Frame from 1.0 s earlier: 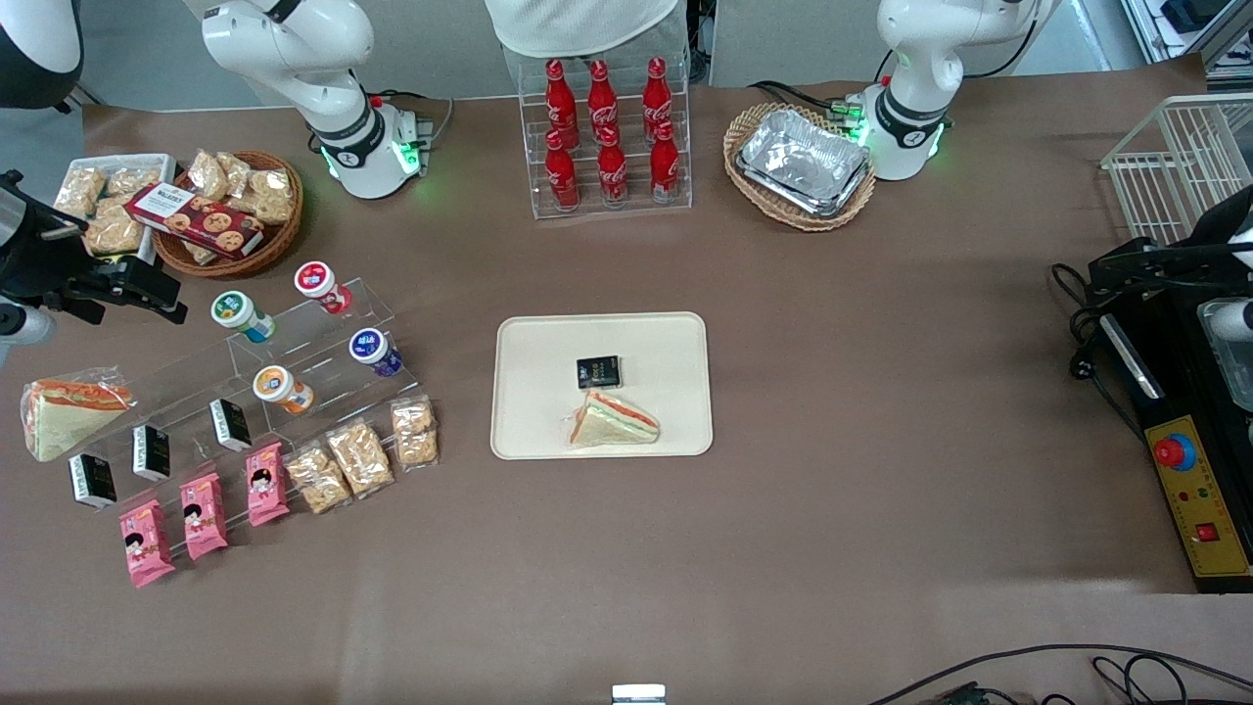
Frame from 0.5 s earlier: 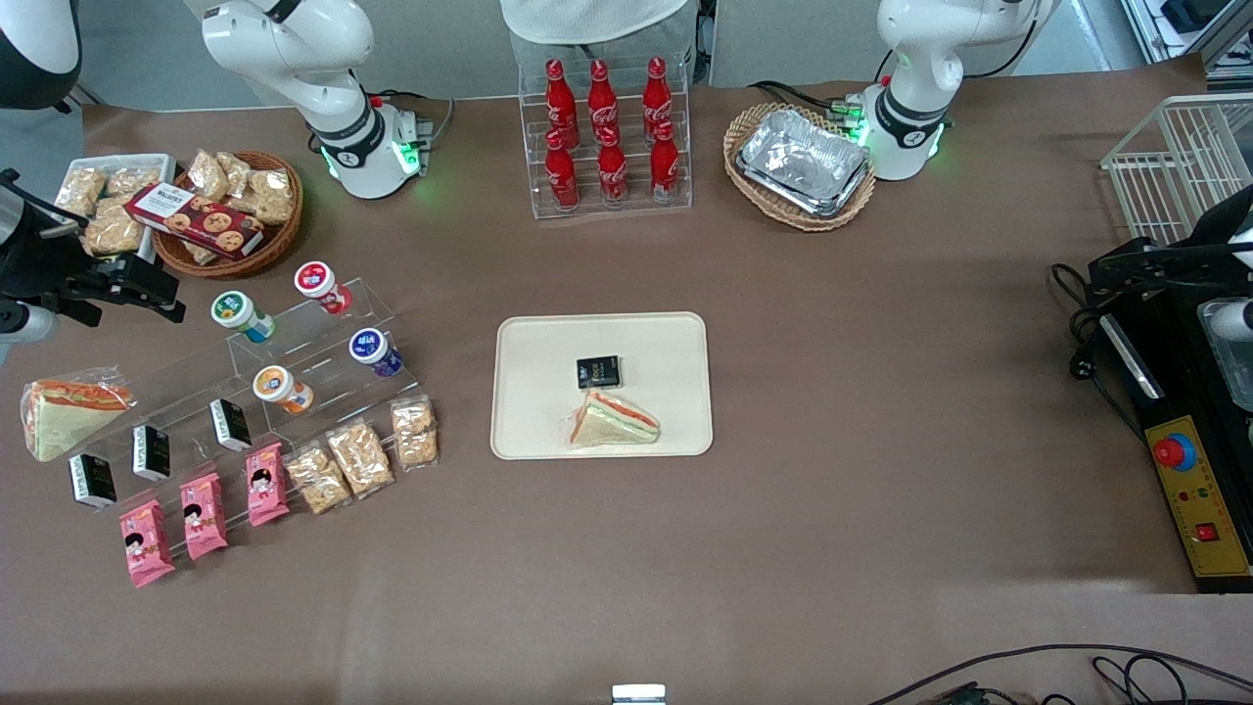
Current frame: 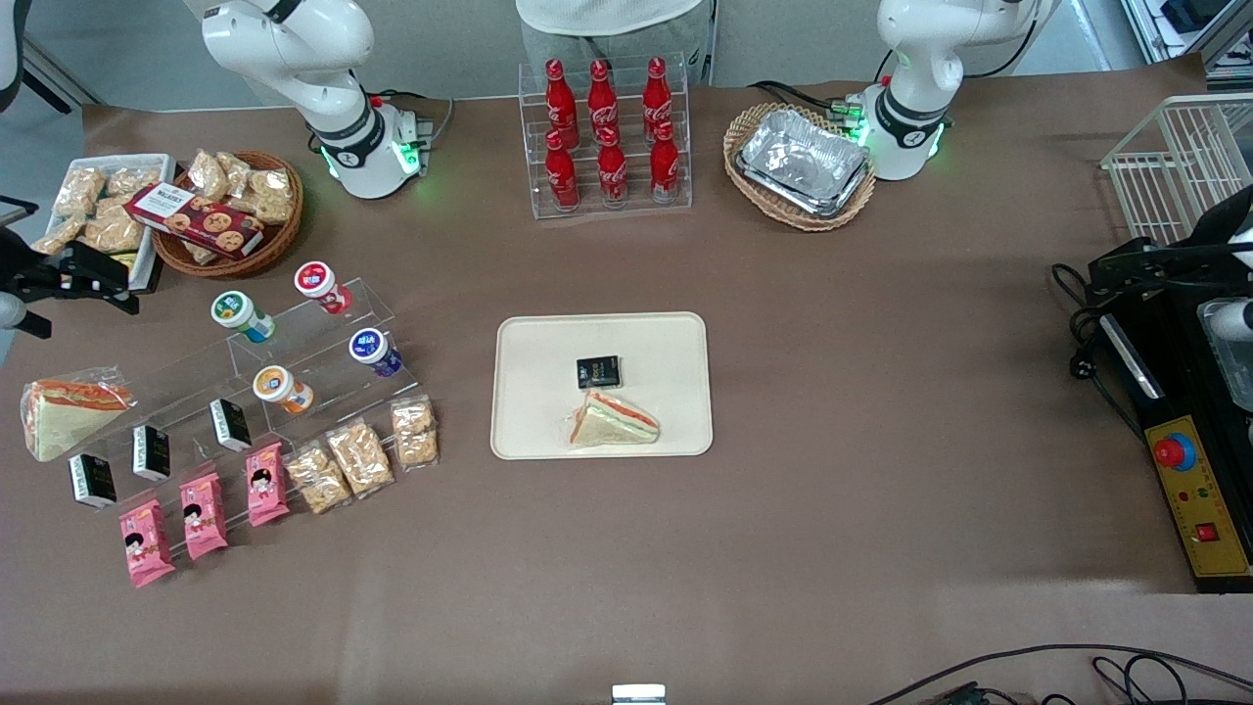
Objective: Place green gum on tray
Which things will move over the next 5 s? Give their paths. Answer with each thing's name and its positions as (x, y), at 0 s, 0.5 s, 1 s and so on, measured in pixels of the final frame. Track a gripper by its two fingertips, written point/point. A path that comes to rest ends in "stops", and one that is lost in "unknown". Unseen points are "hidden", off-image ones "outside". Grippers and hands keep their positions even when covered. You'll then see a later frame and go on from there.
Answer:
green gum bottle: (241, 315) (241, 315) (241, 315) (241, 315) (241, 315) (241, 315) (224, 314) (198, 312) (143, 295) (194, 288) (317, 304)
gripper: (58, 329)/(137, 308) (77, 312)/(151, 288) (138, 309)/(202, 288) (168, 330)/(226, 310) (197, 334)/(251, 316) (208, 329)/(259, 312) (221, 328)/(253, 317) (195, 326)/(230, 315) (113, 299)/(155, 284) (139, 294)/(185, 284) (304, 280)/(346, 282)

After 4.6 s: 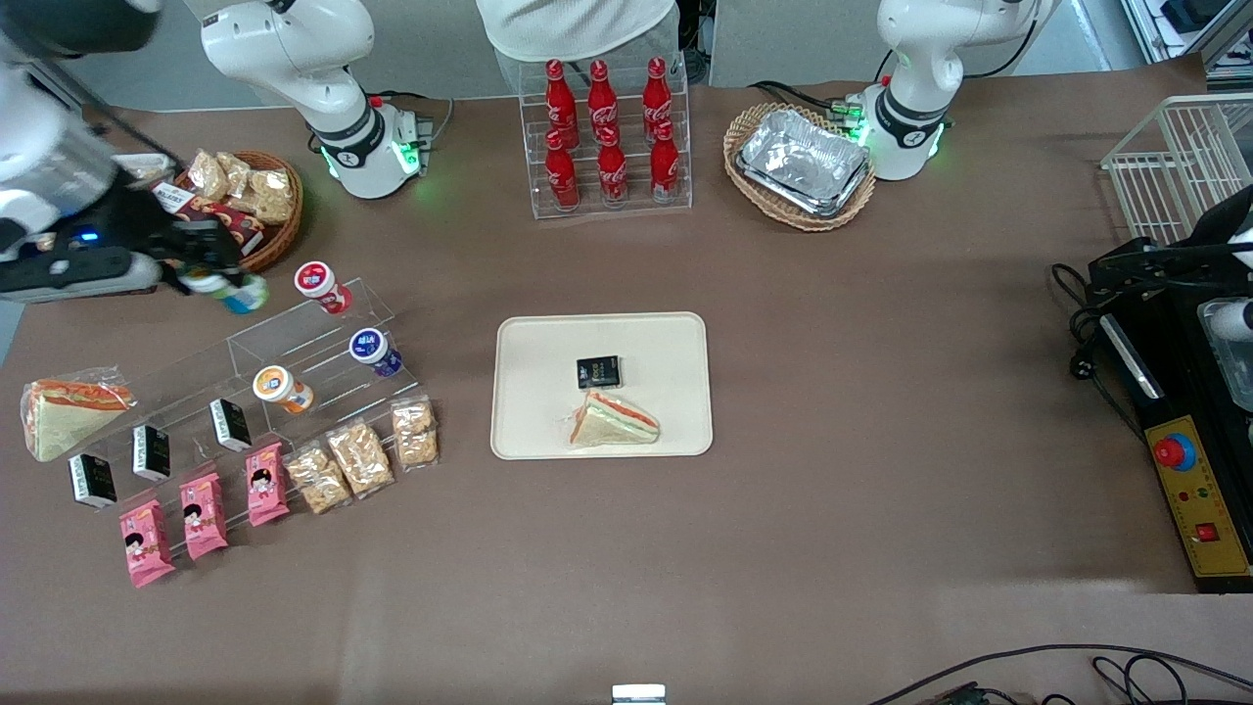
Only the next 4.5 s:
green gum bottle: (225, 288) (356, 310) (473, 332) (524, 353) stops
gripper: (189, 289)/(235, 282) (349, 290)/(389, 294) (456, 333)/(489, 341) (507, 353)/(535, 362) (510, 354)/(542, 365) (503, 351)/(547, 366) (458, 317)/(513, 331) (384, 267)/(454, 274) (226, 312)/(300, 313) (111, 333)/(188, 325)

